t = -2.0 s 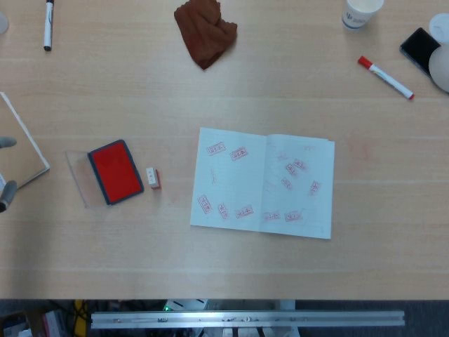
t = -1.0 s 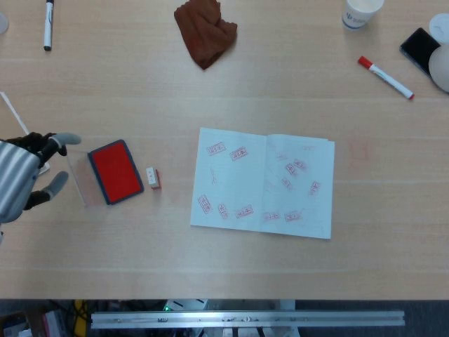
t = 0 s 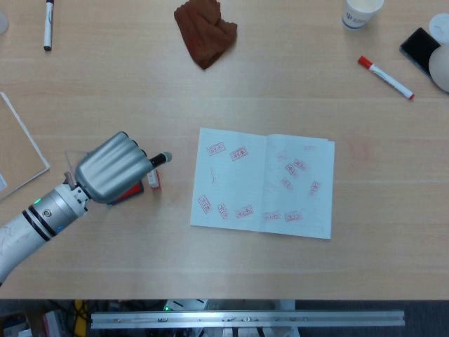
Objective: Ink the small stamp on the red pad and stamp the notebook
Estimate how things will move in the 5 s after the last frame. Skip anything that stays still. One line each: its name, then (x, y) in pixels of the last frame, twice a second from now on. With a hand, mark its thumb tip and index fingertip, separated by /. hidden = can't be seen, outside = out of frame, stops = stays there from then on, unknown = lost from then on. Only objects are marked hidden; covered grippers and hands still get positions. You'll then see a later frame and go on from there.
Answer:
silver five-fingered robot hand: (140, 180)/(169, 157) (142, 182)/(167, 163) (145, 183)/(169, 168) (146, 183)/(172, 168) (148, 183)/(174, 167) (154, 183)/(180, 166) (158, 182)/(185, 164) (154, 183)/(173, 166) (152, 183)/(167, 166) (154, 184)/(168, 168) (157, 185)/(171, 169)

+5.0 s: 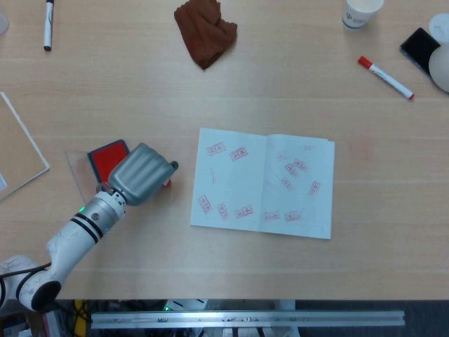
small white and red stamp: (161, 180) (161, 180) (161, 180) (161, 181) (161, 179) (163, 179) (165, 176) (135, 159) (110, 156) stops
silver five-fingered robot hand: (157, 185)/(171, 169) (158, 185)/(173, 169) (159, 185)/(173, 170) (159, 185)/(173, 170) (159, 183)/(173, 168) (161, 183)/(175, 167) (161, 180)/(175, 164) (132, 162)/(146, 147) (107, 160)/(121, 146) stops

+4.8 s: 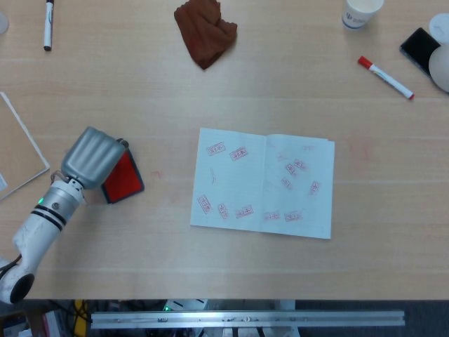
small white and red stamp: (111, 159) (112, 158) (130, 161) (184, 176) (201, 182) (215, 186) (217, 187) (217, 187) (216, 188) (220, 179) (218, 170)
silver five-fingered robot hand: (107, 161)/(122, 147) (109, 160)/(123, 146) (126, 163)/(140, 150) (180, 178)/(196, 166) (197, 183)/(214, 174) (211, 188)/(229, 180) (213, 188)/(231, 182) (213, 188)/(232, 181) (211, 189)/(231, 182) (216, 180)/(235, 173) (214, 172)/(233, 164)

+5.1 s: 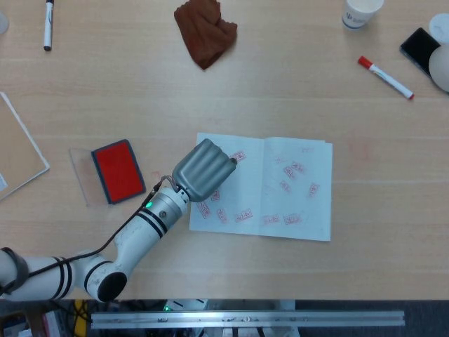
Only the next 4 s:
small white and red stamp: (215, 170) (215, 173) (216, 171) (206, 164) (190, 159) (172, 159) stops
silver five-fingered robot hand: (211, 171)/(230, 164) (211, 174)/(231, 169) (212, 172)/(232, 166) (201, 165)/(219, 156) (185, 161)/(202, 149) (166, 161)/(183, 148) (163, 163)/(185, 144) (135, 152)/(160, 117) (67, 150)/(76, 97)

